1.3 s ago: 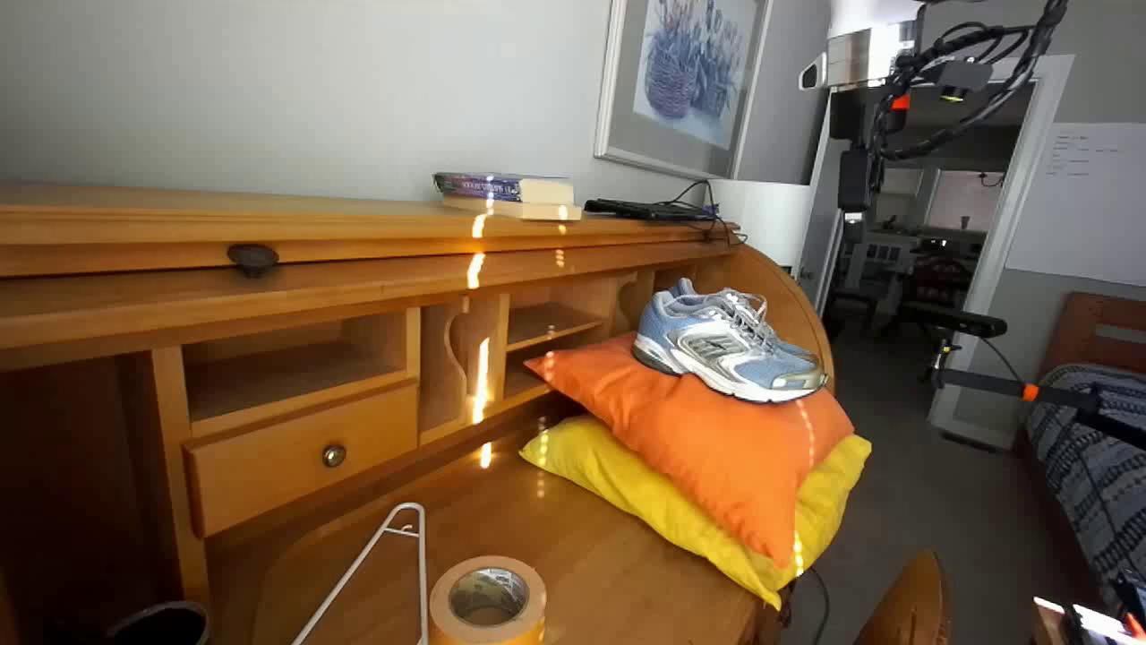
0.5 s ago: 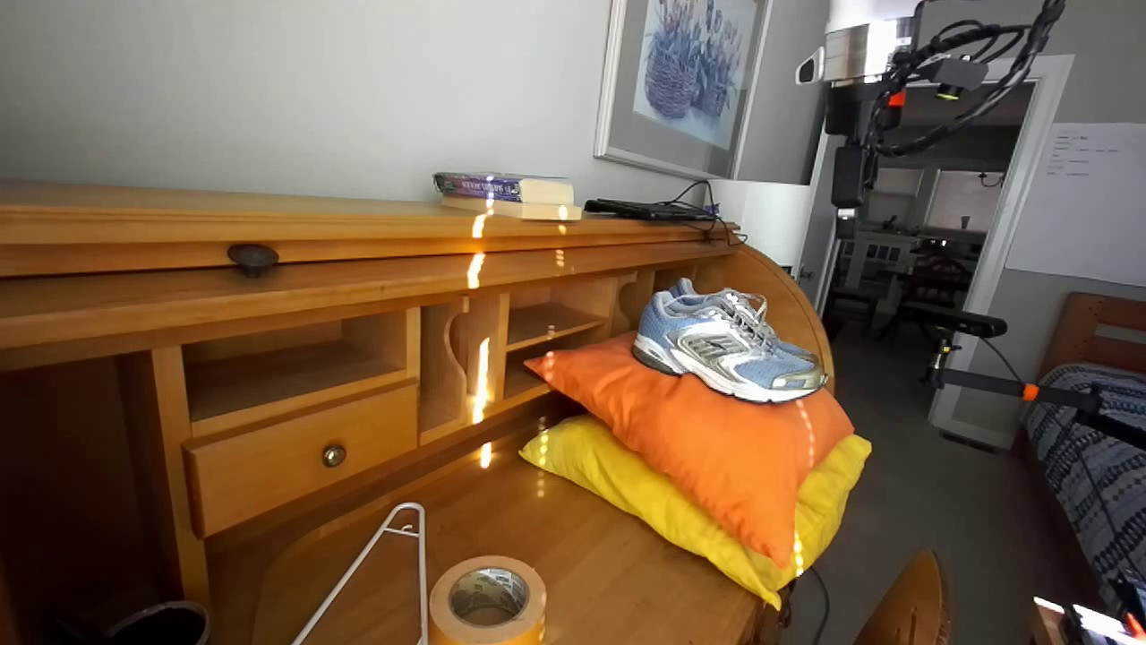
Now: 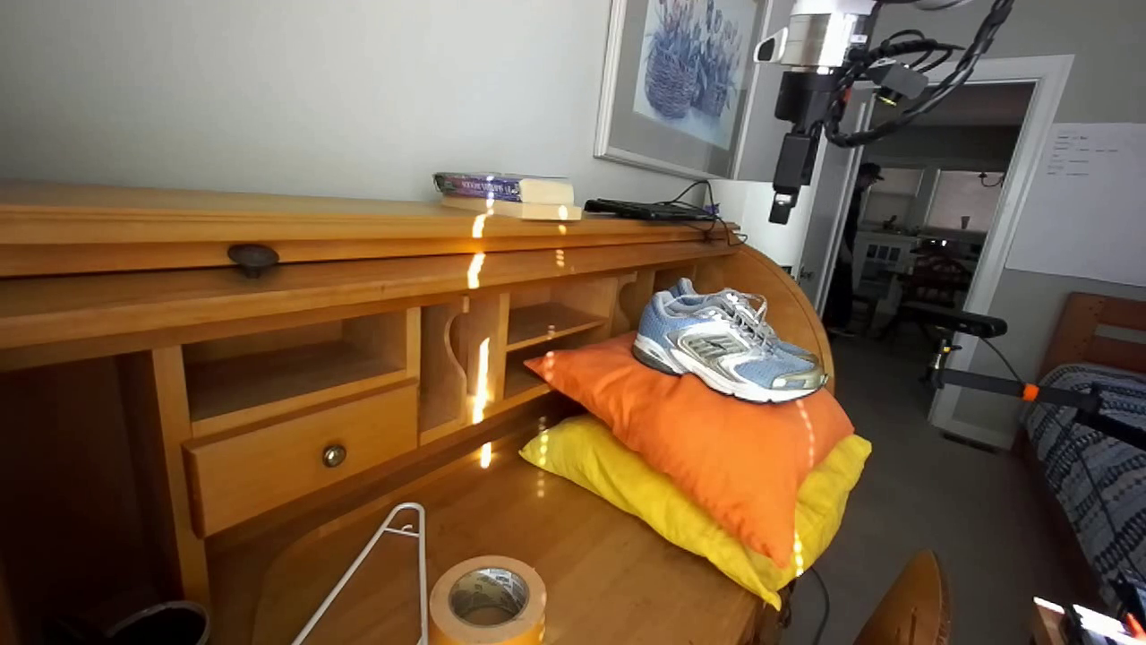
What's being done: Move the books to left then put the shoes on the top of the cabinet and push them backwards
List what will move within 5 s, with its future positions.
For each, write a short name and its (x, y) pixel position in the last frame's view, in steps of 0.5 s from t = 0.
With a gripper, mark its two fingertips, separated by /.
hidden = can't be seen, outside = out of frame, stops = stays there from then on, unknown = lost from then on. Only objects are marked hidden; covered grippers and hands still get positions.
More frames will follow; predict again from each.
purple paperback book: (503, 186) (503, 186) (503, 186) (503, 186) (503, 186) (503, 186) (502, 186) (496, 186) (489, 185) (481, 185) (474, 184)
book with cream pages: (512, 208) (512, 208) (512, 208) (512, 208) (512, 208) (512, 208) (511, 208) (505, 207) (498, 207) (490, 206) (483, 206)
gripper: (784, 208)/(777, 223) (703, 193)/(695, 206) (694, 188)/(686, 201) (669, 173)/(655, 185) (636, 188)/(630, 190) (607, 205)/(607, 205) (582, 202)/(581, 202) (569, 208)/(569, 208) (552, 207)/(552, 207) (537, 207)/(537, 207) (532, 209)/(532, 209)

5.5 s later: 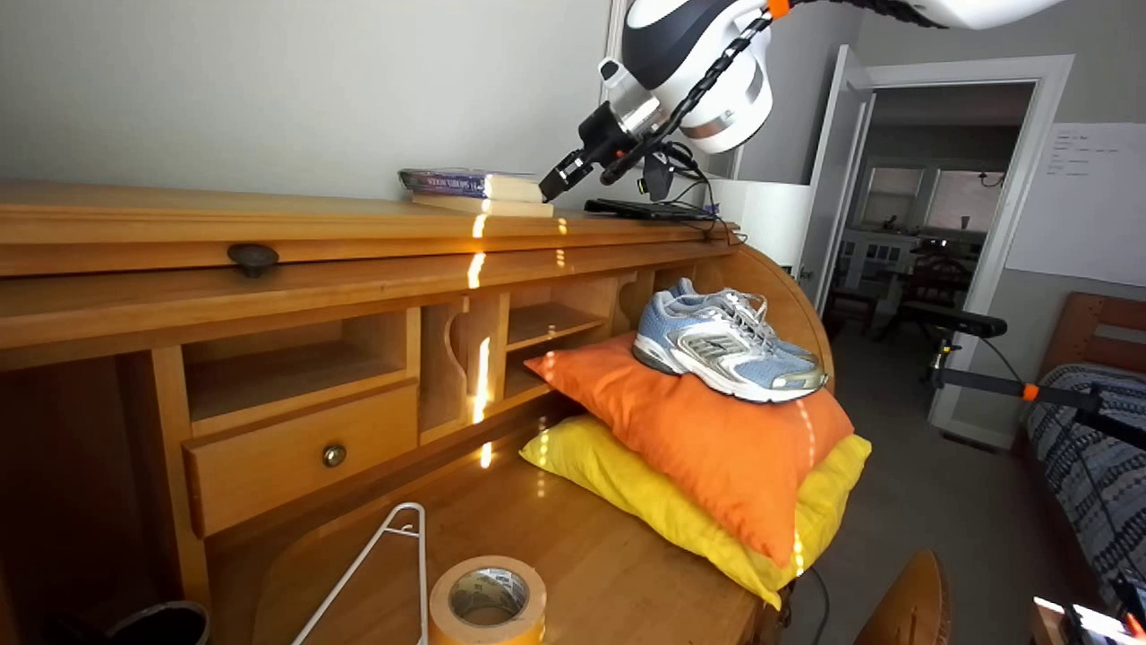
purple paperback book: (471, 183) (455, 182) (443, 181) stops
book with cream pages: (482, 206) (472, 205) (462, 203) stops
gripper: (529, 208)/(529, 208) (514, 207)/(514, 207) (502, 206)/(502, 206) (505, 187)/(504, 187) (561, 161)/(560, 161) (633, 169)/(630, 169) (699, 174)/(680, 175) (744, 193)/(714, 193) (755, 225)/(730, 227) (746, 255)/(730, 258) (734, 273)/(725, 279)

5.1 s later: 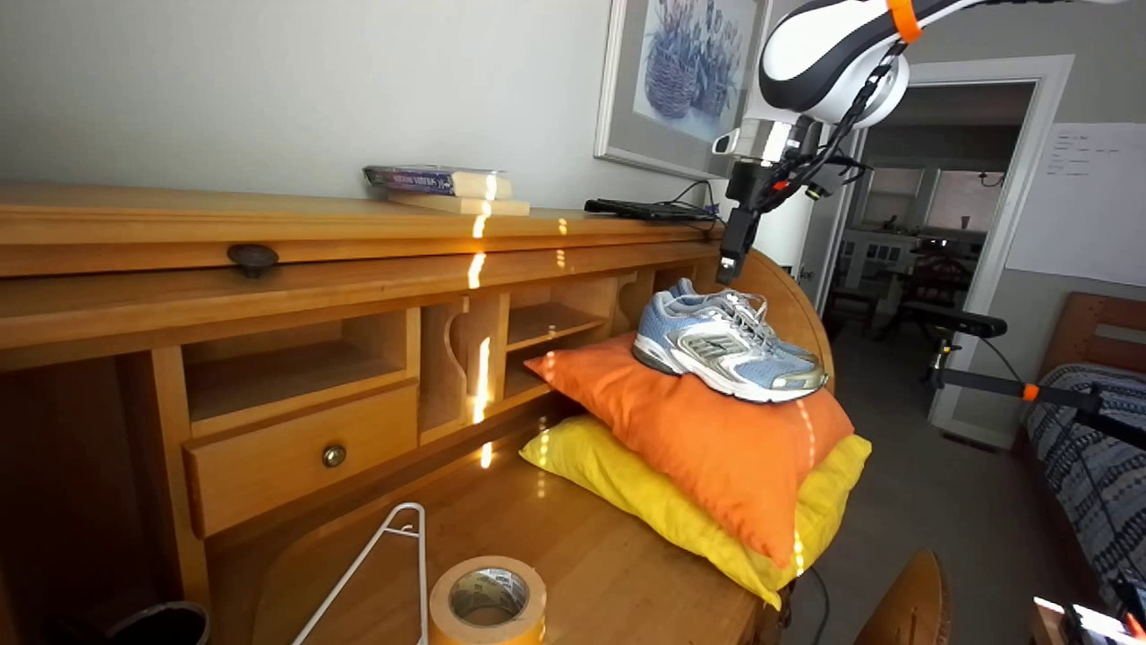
gripper: (730, 277)/(722, 284) (712, 287)/(706, 298) (697, 284)/(691, 297) (704, 279)/(697, 293) (709, 288)/(700, 301) (707, 287)/(693, 297) (708, 292)/(692, 302) (709, 305)/(694, 314) (701, 318)/(694, 322) (696, 315)/(693, 317) (696, 306)/(693, 308)

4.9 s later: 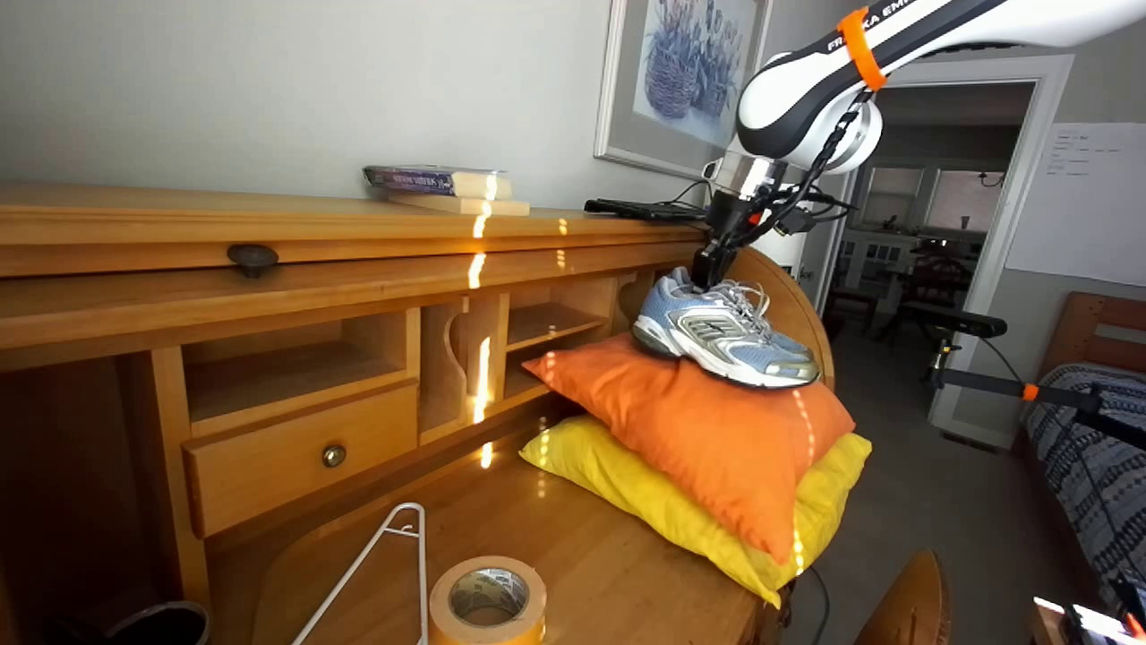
blue and white sneaker: (720, 337) (718, 327) (716, 314) (716, 292) (705, 261) (682, 238) (662, 223) (645, 212) (641, 210) (641, 209) (636, 199)
blue and white sneaker: (732, 324) (730, 315) (728, 304) (727, 284) (714, 255) (693, 234) (675, 219) (659, 207) (655, 204) (655, 204) (652, 196)
gripper: (696, 307)/(693, 309) (698, 296)/(695, 297) (693, 285)/(690, 286) (693, 262)/(691, 263) (681, 230)/(679, 230) (662, 205)/(660, 205) (636, 189)/(633, 189) (626, 183)/(623, 182) stops

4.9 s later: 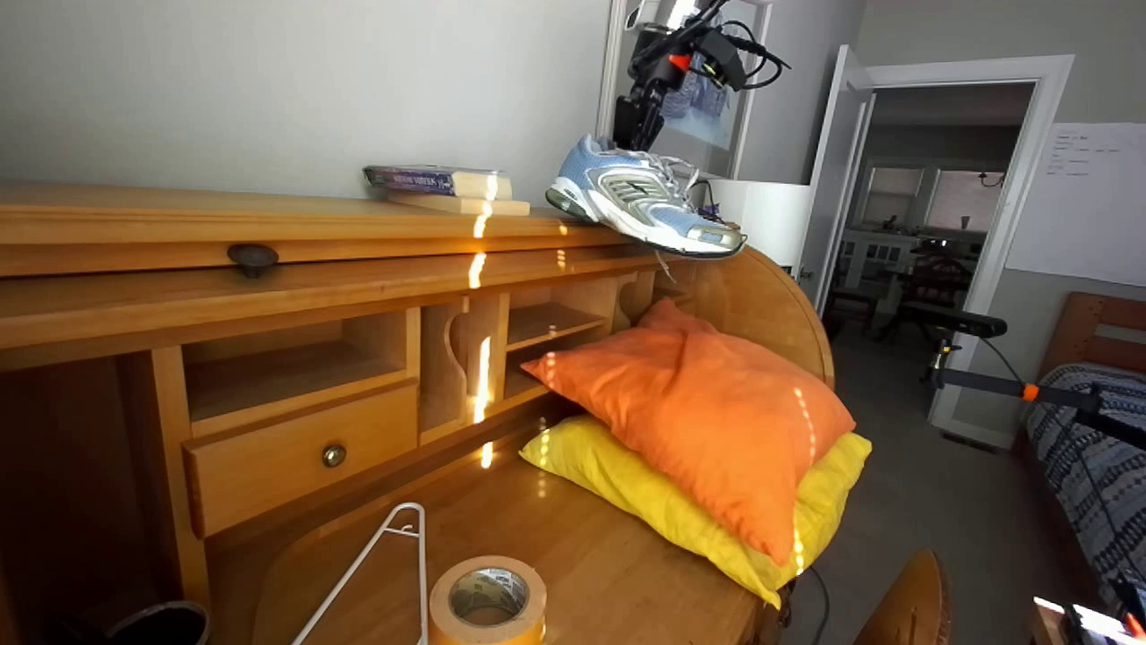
blue and white sneaker: (639, 201) (616, 191) (605, 188) (599, 187) (601, 188) (602, 188) (598, 187) (592, 186) (588, 184) stops
blue and white sneaker: (655, 197) (630, 185) (624, 188) (622, 190) (623, 189) (623, 188) (621, 187) (617, 184) stops
gripper: (621, 179)/(618, 178) (610, 160)/(606, 159) (601, 157)/(596, 157) (587, 169)/(582, 168) (588, 172)/(570, 170) (590, 179)/(563, 177) (570, 169)/(559, 167) (565, 168)/(559, 167) (561, 167)/(556, 166) (555, 167)/(550, 166) (555, 160)/(541, 157)

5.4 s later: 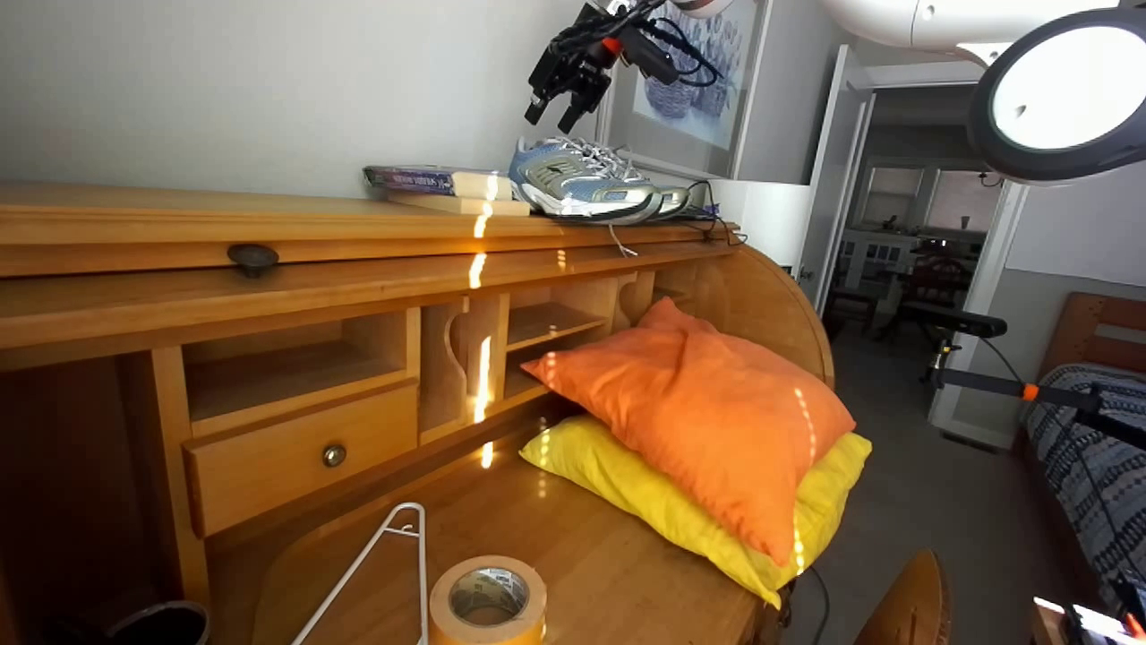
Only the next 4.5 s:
gripper: (560, 130)/(530, 122) (574, 107)/(539, 91) (606, 80)/(569, 58) (635, 89)/(598, 63) (647, 114)/(609, 90) (660, 110)/(623, 84) (681, 110)/(648, 81) (692, 147)/(661, 120) (697, 172)/(670, 149) (704, 189)/(696, 181)

